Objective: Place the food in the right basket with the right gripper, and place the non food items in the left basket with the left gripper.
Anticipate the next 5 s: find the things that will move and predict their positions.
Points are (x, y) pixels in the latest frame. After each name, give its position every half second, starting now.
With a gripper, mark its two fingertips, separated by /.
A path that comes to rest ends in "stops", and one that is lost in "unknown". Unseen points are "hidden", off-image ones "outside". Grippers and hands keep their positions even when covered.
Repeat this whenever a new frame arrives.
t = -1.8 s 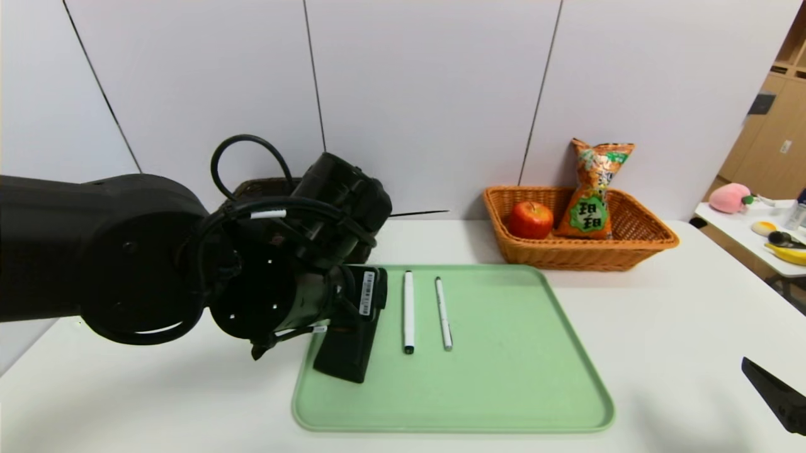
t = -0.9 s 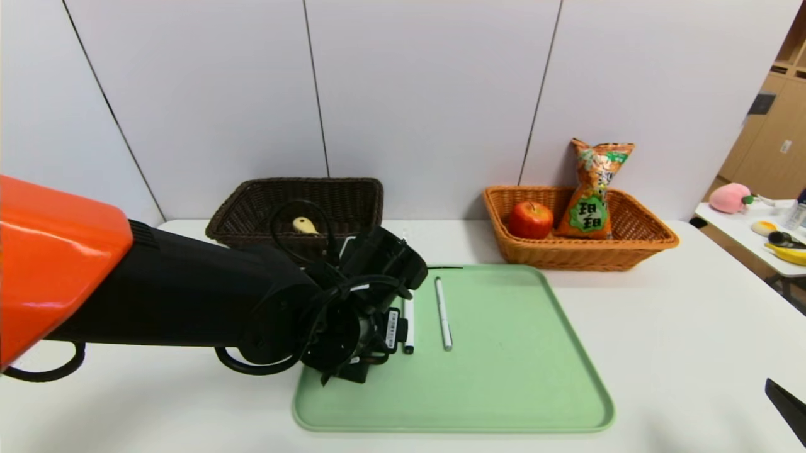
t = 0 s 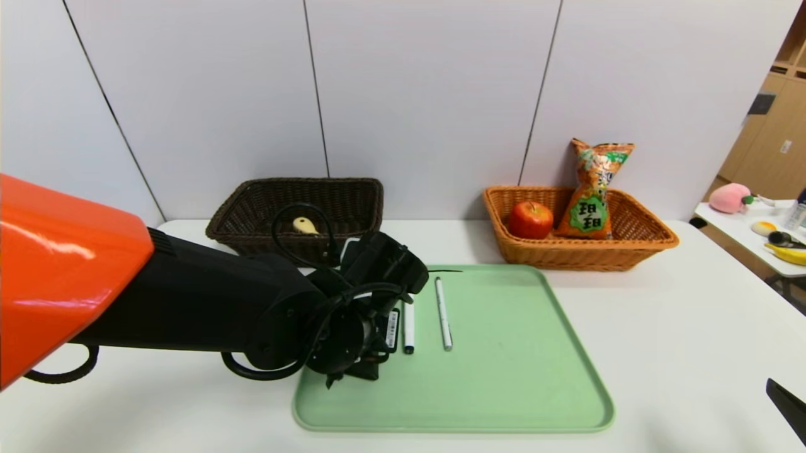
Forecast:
black case: (360, 322) (357, 290) (350, 220) (315, 174) (313, 166) (316, 194) hidden hidden hidden hidden hidden
left gripper: (340, 326)/(383, 330) (336, 295)/(378, 299) (326, 230)/(366, 235) (292, 184)/(327, 189) (292, 177)/(324, 182) (296, 202)/(330, 207) (301, 217)/(344, 223) (307, 232)/(358, 238) (315, 246)/(374, 253) (348, 248)/(405, 259) (375, 263)/(430, 278)
right gripper: (768, 380)/(805, 380) (770, 377)/(805, 377) (781, 357)/(805, 357) (785, 354)/(805, 354) (780, 359)/(805, 359) (777, 363)/(805, 363) (779, 367)/(805, 367) (781, 370)/(805, 370) (782, 376)/(805, 376) (775, 394)/(805, 394) (770, 406)/(805, 406)

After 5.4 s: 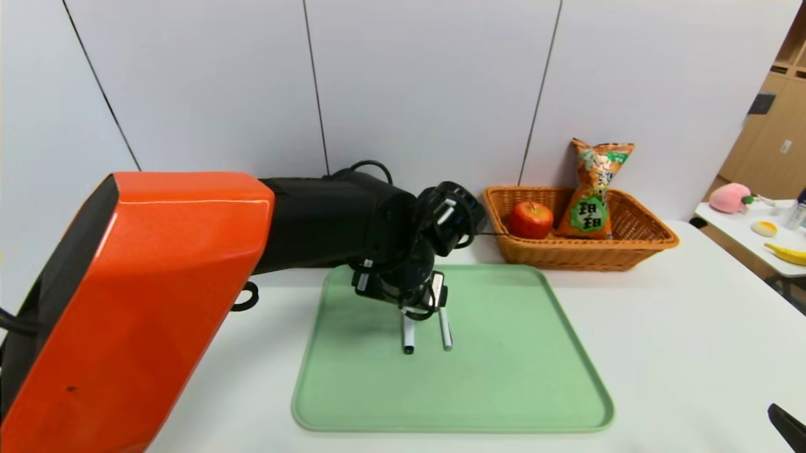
white marker with black ends: (408, 312) (408, 312) (405, 312) (402, 311) (401, 303) (364, 201) hidden hidden hidden (266, 211) (266, 211)
left gripper: (380, 288)/(428, 298) (379, 295)/(423, 305) (388, 301)/(416, 306) (397, 305)/(408, 306) (396, 296)/(407, 297) (358, 193)/(370, 194) (268, 113)/(280, 115) (256, 177)/(267, 178) (256, 194)/(270, 195) (256, 209)/(275, 209) (244, 165)/(281, 168)
right gripper: (771, 405)/(805, 405) (772, 408)/(805, 408) (775, 409)/(805, 409) (777, 411)/(805, 411) (783, 416)/(805, 416) (781, 440)/(805, 440) outside outside outside outside outside

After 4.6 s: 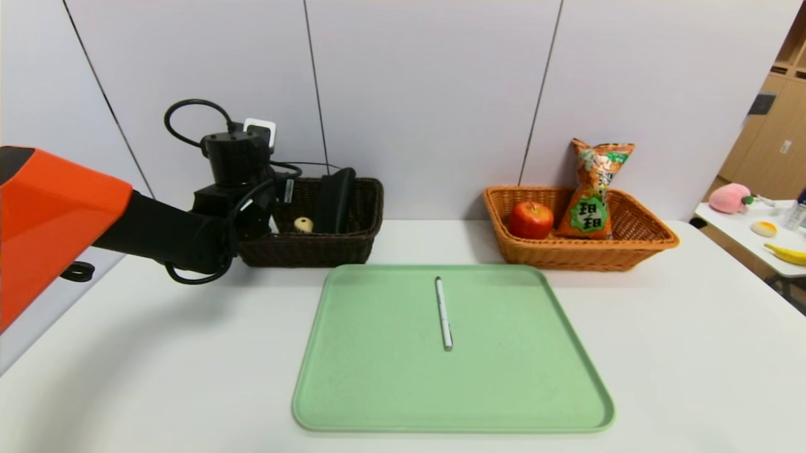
thin white pen: (443, 313) (443, 313) (443, 313) (443, 313) (443, 313) (443, 313) (443, 313) (443, 313) (443, 313) (437, 313) (414, 266)
left gripper: (256, 211)/(276, 211) (241, 154)/(282, 157) (287, 185)/(335, 190) (348, 238)/(400, 245) (409, 292)/(465, 299) (412, 300)/(462, 306) (415, 308)/(460, 313) (417, 314)/(458, 318) (419, 316)/(456, 320) (426, 318)/(444, 320) (409, 268)/(419, 270)

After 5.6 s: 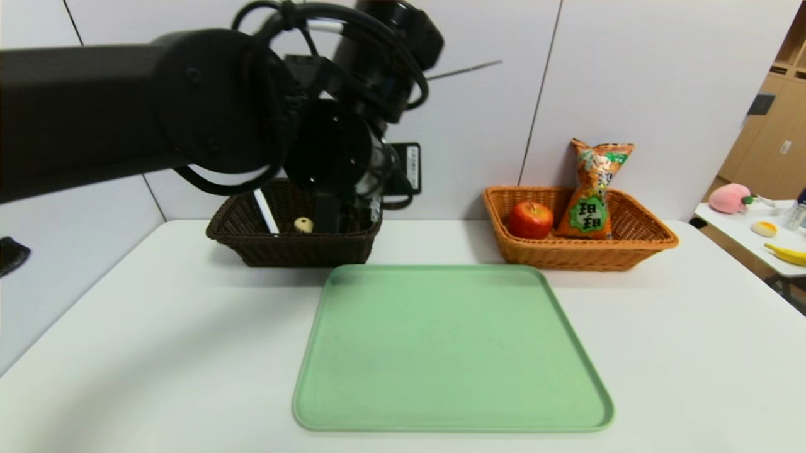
thin white pen: (377, 181) (341, 178) (306, 174) (293, 185) (294, 206) (295, 213) stops
left gripper: (371, 179)/(382, 180) (336, 182)/(345, 183) (300, 185)/(309, 186) (283, 195)/(298, 196) (278, 209)/(304, 210) outside outside outside outside outside outside

